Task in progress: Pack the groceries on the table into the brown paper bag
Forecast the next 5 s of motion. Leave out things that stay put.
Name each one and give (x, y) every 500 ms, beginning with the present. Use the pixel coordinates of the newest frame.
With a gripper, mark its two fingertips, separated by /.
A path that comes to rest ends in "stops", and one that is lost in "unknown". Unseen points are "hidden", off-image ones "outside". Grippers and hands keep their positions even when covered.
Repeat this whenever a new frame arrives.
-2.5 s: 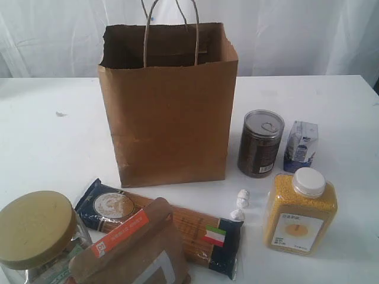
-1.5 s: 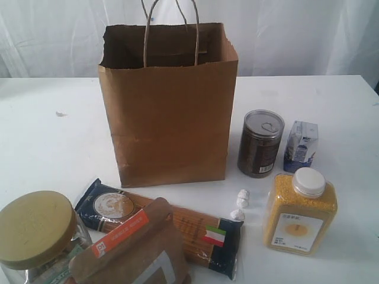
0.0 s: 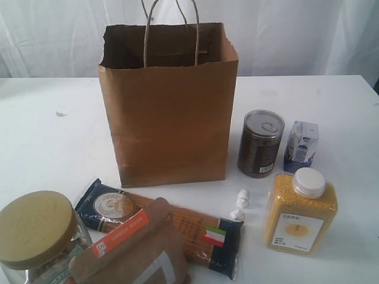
robot's right gripper: outside (346, 197)/(347, 197) outside (284, 246)/(284, 246) (340, 146)/(340, 146) (299, 121)/(299, 121) (295, 204)/(324, 163) (285, 208)/(303, 160) (294, 231)/(309, 180) (295, 229)/(316, 186) (302, 223)/(315, 196)

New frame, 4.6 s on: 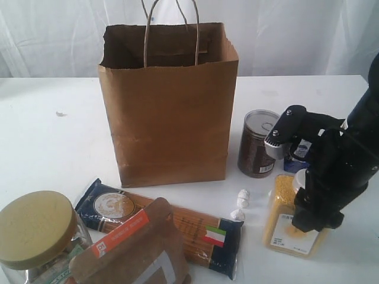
yellow grain bottle with white cap: (300, 214) (301, 212) (314, 168) (309, 101) (282, 26) (240, 7) (190, 15) (168, 35) (168, 47) (166, 56) (166, 63)
brown paper bag: (169, 105) (169, 105) (169, 105) (169, 105) (169, 105) (166, 106) (161, 108) (157, 110) stops
robot's right gripper: (298, 228)/(315, 193) (301, 219)/(316, 191) (319, 176)/(348, 153) (304, 103)/(343, 99) outside outside outside (151, 2)/(185, 1) (150, 20)/(182, 14) (148, 37)/(178, 26) (148, 62)/(176, 46)

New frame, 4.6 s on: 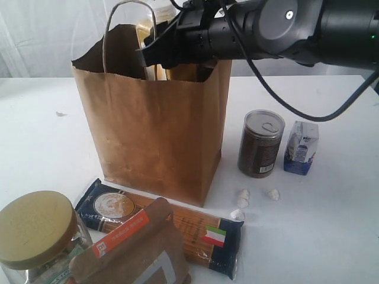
yellow grain bottle with white cap: (165, 58) (166, 64) (167, 71) hidden hidden hidden hidden hidden hidden hidden hidden
brown paper bag: (155, 111) (155, 112) (155, 113) (159, 112) (164, 111) (169, 110) stops
robot's right gripper: (147, 44)/(177, 32) (149, 62)/(176, 46) (155, 71)/(181, 54) (151, 61)/(184, 40) (150, 54)/(185, 34) (168, 69)/(205, 43) (303, 139)/(332, 106) (285, 207)/(307, 192) (311, 198)/(334, 193) (324, 184)/(346, 177) (286, 136)/(329, 132)

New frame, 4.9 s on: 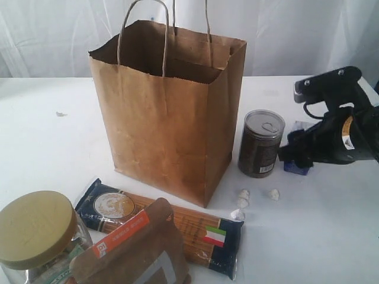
small blue and white carton: (301, 148) (301, 148) (301, 148) (302, 149) (326, 151) (332, 130) (313, 71) (242, 13) (204, 11) (190, 34) (188, 52)
robot's right gripper: (291, 150)/(332, 140) (293, 103)/(334, 112) (287, 124)/(325, 132) (291, 129)/(322, 134) (309, 136)/(337, 140) (340, 150)/(373, 145) (330, 43)/(366, 48) outside outside (191, 8)/(216, 15) (181, 31)/(207, 38)

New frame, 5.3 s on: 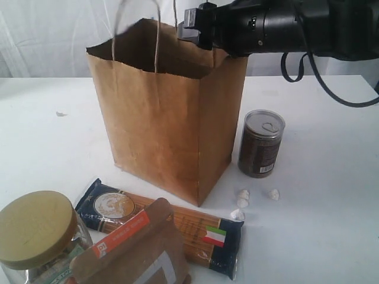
robot's right gripper: (179, 33)/(206, 40) (180, 33)/(206, 39) outside (378, 78)/(378, 78) (302, 133)/(311, 129) (262, 160)/(275, 151) (247, 153)/(287, 126) (243, 131)/(287, 112) (243, 127)/(284, 111) (243, 139)/(277, 125) (244, 140)/(277, 127)

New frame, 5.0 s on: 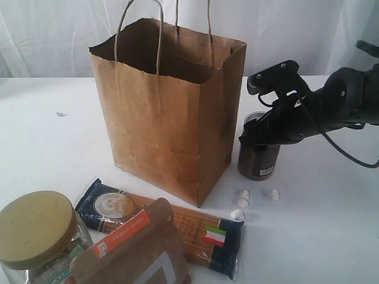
dark can with silver pull-tab lid: (260, 146) (277, 146) (293, 145) (305, 63) (250, 29) (207, 18) (182, 42) (169, 62) (166, 73) (165, 76) hidden
robot's right gripper: (244, 140)/(277, 127) (254, 141)/(289, 126) (278, 170)/(318, 152) (308, 20)/(359, 28) outside outside (152, 15)/(197, 10) (151, 44)/(192, 37) (144, 64)/(184, 56) stops

